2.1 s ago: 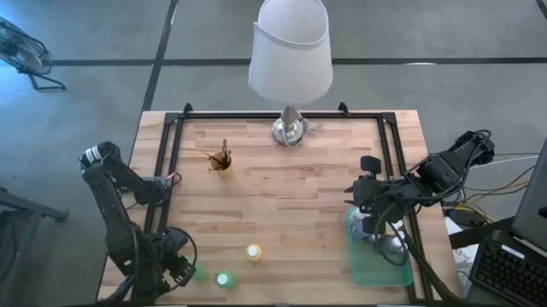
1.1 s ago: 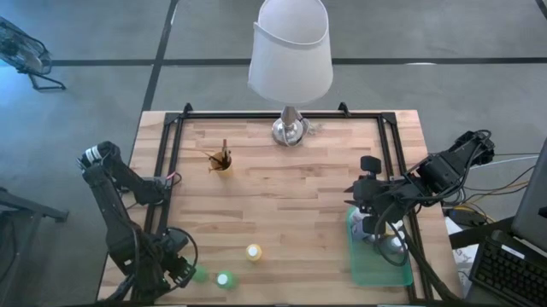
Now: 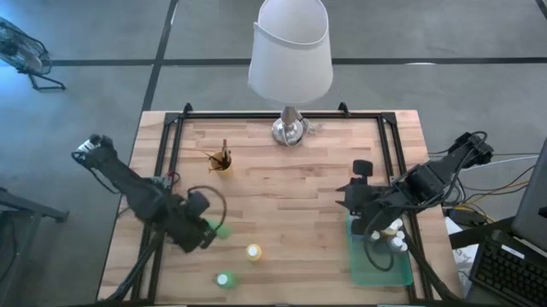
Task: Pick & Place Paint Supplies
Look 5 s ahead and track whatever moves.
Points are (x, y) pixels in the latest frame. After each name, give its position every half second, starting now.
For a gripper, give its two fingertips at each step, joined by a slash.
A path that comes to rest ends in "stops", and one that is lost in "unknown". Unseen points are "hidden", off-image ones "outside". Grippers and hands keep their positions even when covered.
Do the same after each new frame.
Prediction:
light green paint bottle: (215, 228) (248, 205) (271, 200) (290, 203) (299, 204) (302, 203) (302, 203) (300, 204) (302, 205) (312, 216) (316, 218)
robot's left gripper: (203, 222)/(208, 227) (234, 196)/(238, 202) (256, 189)/(258, 196) (279, 191)/(280, 199) (290, 191)/(291, 199) (290, 190)/(291, 199) (291, 188)/(293, 201) (255, 168)/(262, 184) (255, 190)/(264, 203) (280, 209)/(279, 226) (301, 201)/(302, 220)
robot's right gripper: (337, 200)/(337, 191) (323, 204)/(323, 192) (315, 205)/(315, 188) (306, 215)/(305, 195) (303, 218)/(303, 200) (302, 215)/(301, 202) (302, 215)/(301, 202) (302, 214)/(302, 203) (294, 217)/(293, 205) (304, 231)/(301, 218) (304, 231)/(301, 217)

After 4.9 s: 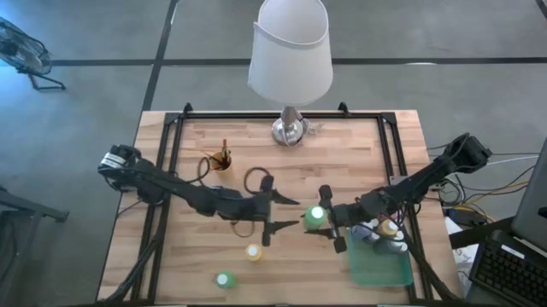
light green paint bottle: (315, 218) (320, 218) (318, 211) (318, 211) (318, 212) (318, 213) (318, 213) (318, 211) (318, 212) (311, 211) (304, 213)
robot's left gripper: (298, 203)/(299, 221) (306, 199)/(308, 220) (306, 198)/(308, 222) (308, 192)/(311, 218) (322, 198)/(325, 224) (325, 200)/(327, 226) (324, 204)/(326, 222) (324, 206)/(326, 221) (322, 206)/(324, 220) (307, 206)/(309, 220) (296, 211)/(299, 224)
robot's right gripper: (304, 231)/(301, 217) (304, 229)/(301, 216) (304, 223)/(302, 210) (304, 224)/(302, 210) (304, 224)/(302, 211) (304, 224)/(302, 211) (304, 224)/(302, 211) (304, 224)/(302, 211) (305, 229)/(302, 208) (321, 226)/(316, 204) (329, 226)/(323, 205)

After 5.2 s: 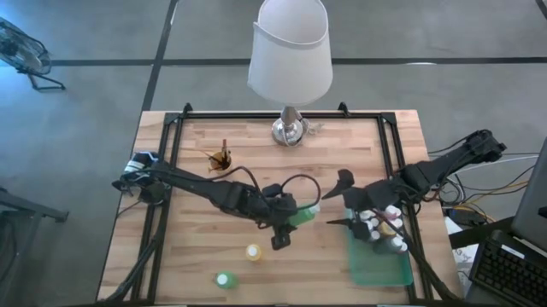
light green paint bottle: (303, 216) (300, 217) (298, 217) (298, 217) (297, 217) (299, 216) (311, 219) (334, 231) (356, 243) (364, 247) (367, 246)
robot's left gripper: (293, 214)/(296, 226) (291, 214)/(293, 227) (291, 213)/(293, 225) (291, 213)/(293, 225) (291, 213)/(293, 225) (293, 208)/(296, 225) (286, 197)/(291, 216) (283, 193)/(289, 212) stops
robot's right gripper: (327, 222)/(322, 200) (314, 217)/(311, 198) (310, 218)/(308, 203) (309, 214)/(308, 206) (309, 214)/(308, 206) (309, 213)/(308, 206) (322, 212)/(321, 205) (348, 233)/(347, 225) (366, 246)/(365, 238) (375, 245)/(376, 238) (379, 245)/(380, 237)

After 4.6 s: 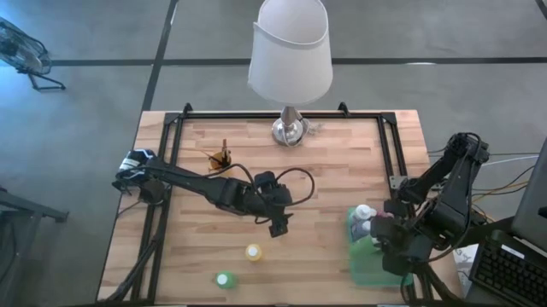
robot's left gripper: (286, 193)/(292, 212) (286, 192)/(292, 211) (287, 192)/(293, 211) (287, 192)/(293, 211) (287, 192)/(293, 211) (287, 192)/(293, 211) (283, 195)/(289, 214) (256, 214)/(261, 236) (216, 252)/(219, 278) (198, 274)/(200, 297) (208, 276)/(210, 298)
robot's right gripper: (376, 245)/(376, 237) (380, 245)/(380, 237) (377, 245)/(378, 237) (373, 246)/(373, 239) (370, 249)/(371, 240) (370, 249)/(371, 236) (362, 241)/(362, 230) (345, 219)/(345, 211) (337, 214)/(338, 205) (332, 213)/(334, 201) (330, 210)/(332, 198)

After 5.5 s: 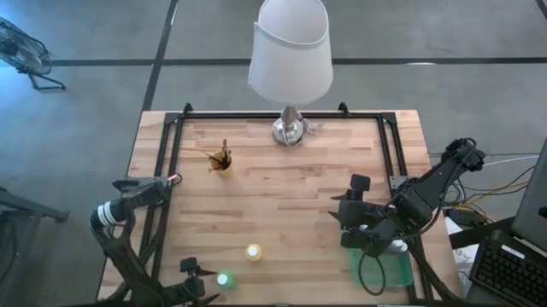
green paint bottle: (225, 280) (225, 279) (227, 276) (230, 275) (232, 276) (226, 272) (232, 245) (259, 236) (285, 235) (304, 236) (313, 226)
robot's left gripper: (215, 276)/(218, 296) (222, 272)/(226, 292) (231, 269)/(236, 288) (236, 267)/(240, 283) (236, 270)/(239, 282) (229, 275)/(231, 289) (238, 250)/(238, 265) (264, 228)/(264, 243) (281, 236)/(281, 251) (297, 234)/(297, 248) (303, 223)/(303, 236)
robot's right gripper: (329, 210)/(331, 199) (329, 211)/(331, 198) (329, 210)/(331, 199) (328, 211)/(331, 198) (328, 210)/(330, 200) (329, 210)/(330, 202) (331, 219)/(332, 212) (335, 223)/(335, 210) (335, 223)/(335, 209) (336, 227)/(335, 211) (335, 232)/(333, 212)

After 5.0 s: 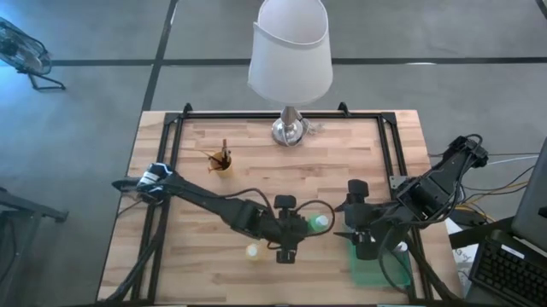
green paint bottle: (313, 226) (314, 227) (312, 227) (309, 227) (309, 227) (309, 227) (308, 226) (314, 231) (335, 247) (360, 263) (376, 262)
robot's left gripper: (303, 223)/(303, 236) (304, 223)/(304, 237) (303, 223)/(303, 237) (299, 224)/(299, 237) (299, 224)/(299, 237) (299, 224)/(299, 237) (299, 222)/(299, 239) (292, 216)/(292, 239) (288, 209)/(289, 231) stops
robot's right gripper: (335, 232)/(333, 212) (327, 232)/(325, 210) (321, 233)/(319, 214) (318, 230)/(316, 214) (317, 227)/(316, 216) (315, 226)/(314, 218) (315, 226)/(314, 218) (320, 225)/(319, 217) (344, 240)/(343, 233) (370, 268)/(369, 260) (385, 261)/(386, 254)

